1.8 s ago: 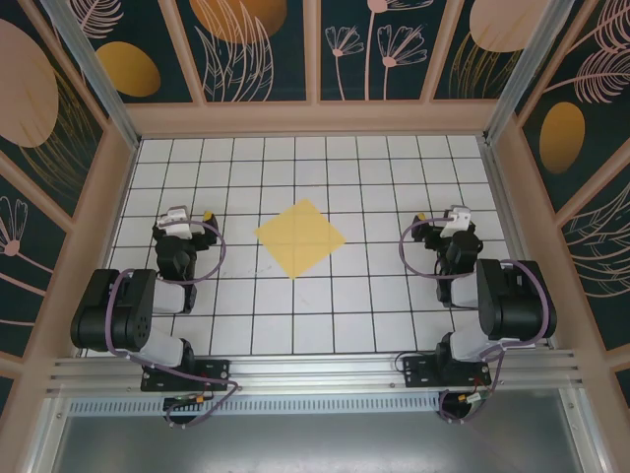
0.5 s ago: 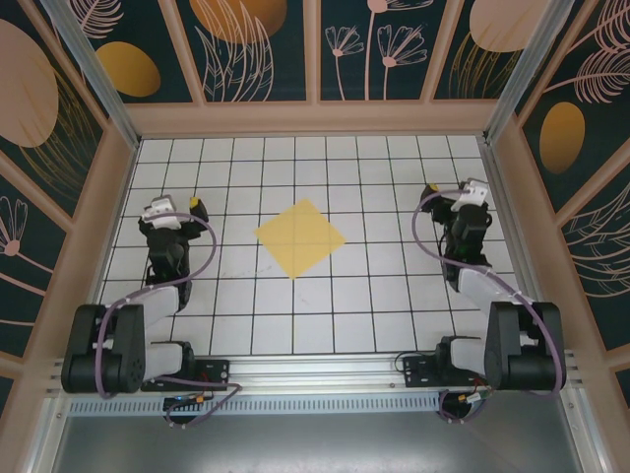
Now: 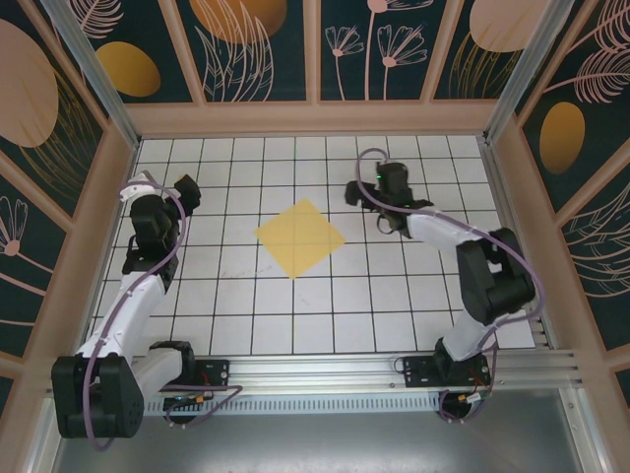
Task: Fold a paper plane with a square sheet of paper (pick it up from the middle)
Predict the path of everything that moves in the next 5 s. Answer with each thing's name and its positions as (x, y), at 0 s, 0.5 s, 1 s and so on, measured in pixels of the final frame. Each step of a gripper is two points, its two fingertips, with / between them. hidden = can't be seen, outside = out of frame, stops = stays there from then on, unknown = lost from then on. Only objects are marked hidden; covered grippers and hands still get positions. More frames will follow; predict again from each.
yellow paper sheet: (300, 238) (300, 238) (324, 239) (355, 250) (355, 250) (354, 250) (345, 247) (316, 240) (330, 244) stops
robot's left gripper: (152, 198)/(183, 180) (156, 207)/(187, 189) (158, 208)/(190, 190) (167, 207)/(198, 191) (170, 210)/(201, 195) (171, 212)/(202, 197) (177, 212)/(207, 197) (217, 219)/(237, 207) (239, 223)/(258, 211) (249, 222)/(270, 210) (290, 221)/(300, 214)
robot's right gripper: (354, 189)/(384, 194) (280, 228)/(306, 224) (307, 231)/(335, 229) (339, 246)/(371, 244) (338, 250)/(369, 247) (341, 250)/(368, 247) (342, 247)/(354, 246) (309, 236)/(314, 238) (323, 241)/(339, 245) (330, 239)/(347, 242) (330, 240)/(348, 243)

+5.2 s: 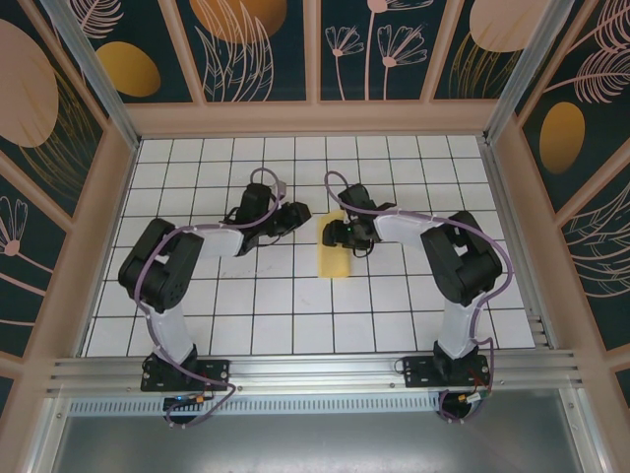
robot's left gripper: (305, 218)/(311, 213) (321, 217)/(321, 217) (324, 224)/(325, 224) (323, 224)/(324, 224) (323, 224)/(324, 224) (318, 208)/(321, 207) (313, 218)/(314, 218) (314, 218)/(315, 217) (314, 221)/(315, 220) (309, 220)/(309, 220) (302, 220)/(302, 220)

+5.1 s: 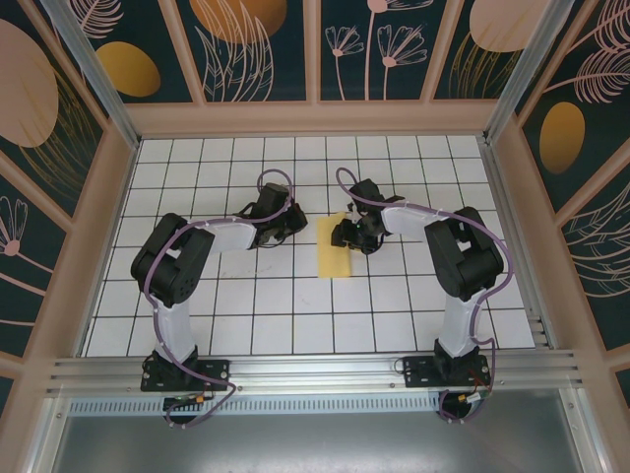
robot's left gripper: (303, 221)/(304, 221) (313, 220)/(314, 220) (318, 227)/(318, 226) (323, 229)/(324, 228) stops
robot's right gripper: (337, 248)/(352, 251) (337, 248)/(352, 251) (336, 247)/(352, 251) (336, 248)/(352, 251) (336, 247)/(352, 251) (338, 236)/(357, 242) (335, 233)/(336, 233) (339, 240)/(339, 240) (355, 242)/(355, 242) (339, 233)/(340, 234) (352, 229)/(352, 229)

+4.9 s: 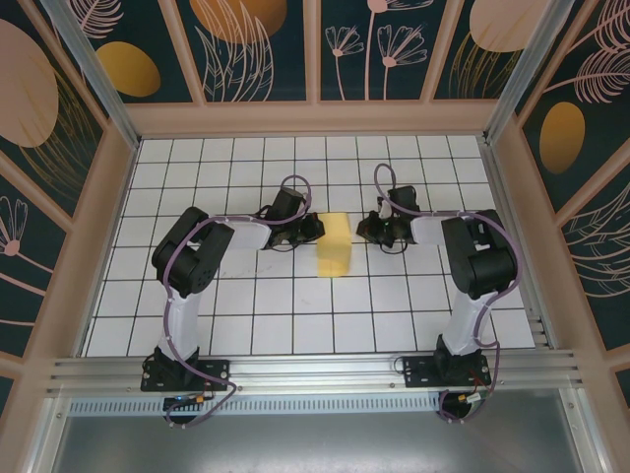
robot's right gripper: (357, 232)/(357, 232) (336, 224)/(337, 224) (356, 216)/(356, 217) (340, 218)/(340, 218) (361, 207)/(361, 208) (344, 242)/(345, 243) (344, 258)/(345, 258) (350, 270)/(350, 270) (344, 254)/(345, 254) (341, 255)/(342, 255) (334, 241)/(335, 242)

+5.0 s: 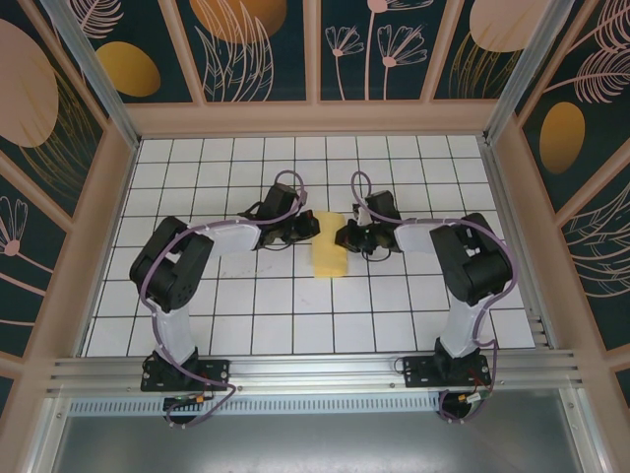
yellow paper sheet: (330, 244) (329, 245) (330, 246) (332, 246) (332, 246) (332, 246) (332, 245) (326, 245) (313, 243) (305, 241) (306, 240)
robot's left gripper: (317, 229)/(318, 228) (320, 237)/(321, 237) (321, 241)/(321, 240) (321, 241)/(321, 241) (320, 241)/(321, 241) (320, 241)/(321, 241) (321, 228)/(322, 227) (283, 218)/(297, 212) (246, 234)/(274, 220) (243, 235)/(269, 221) (264, 238)/(285, 226)
robot's right gripper: (335, 242)/(335, 242) (338, 259)/(338, 259) (341, 265)/(341, 265) (342, 266)/(342, 266) (345, 269)/(345, 269) (350, 277)/(351, 277) (350, 253)/(350, 253) (341, 256)/(341, 257) (323, 259)/(324, 259) (313, 230)/(314, 231) (321, 224)/(322, 225)

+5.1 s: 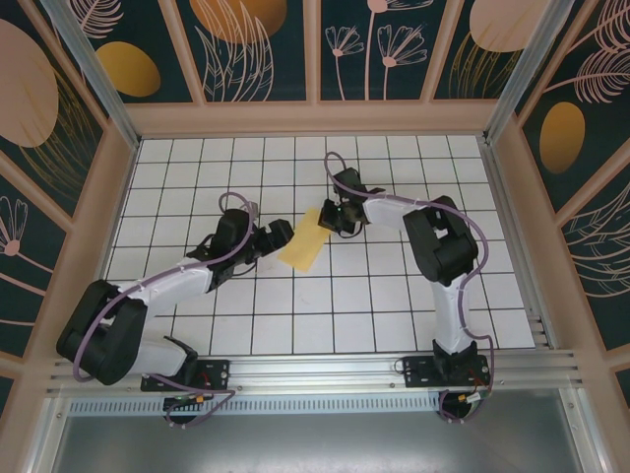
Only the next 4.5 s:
yellow paper sheet: (306, 239) (321, 246) stops
robot's left gripper: (269, 241)/(290, 230) (299, 252)/(309, 247) (314, 252)/(316, 250) (319, 255)/(319, 255) (318, 260)/(319, 260) stops
robot's right gripper: (323, 224)/(324, 225) (341, 236)/(342, 237) (329, 247)/(330, 247) (326, 249)/(326, 249) (326, 251)/(326, 251) (327, 255)/(327, 255) (326, 257)/(326, 257) (351, 238)/(351, 238) (347, 229)/(348, 230) (342, 247)/(342, 247)

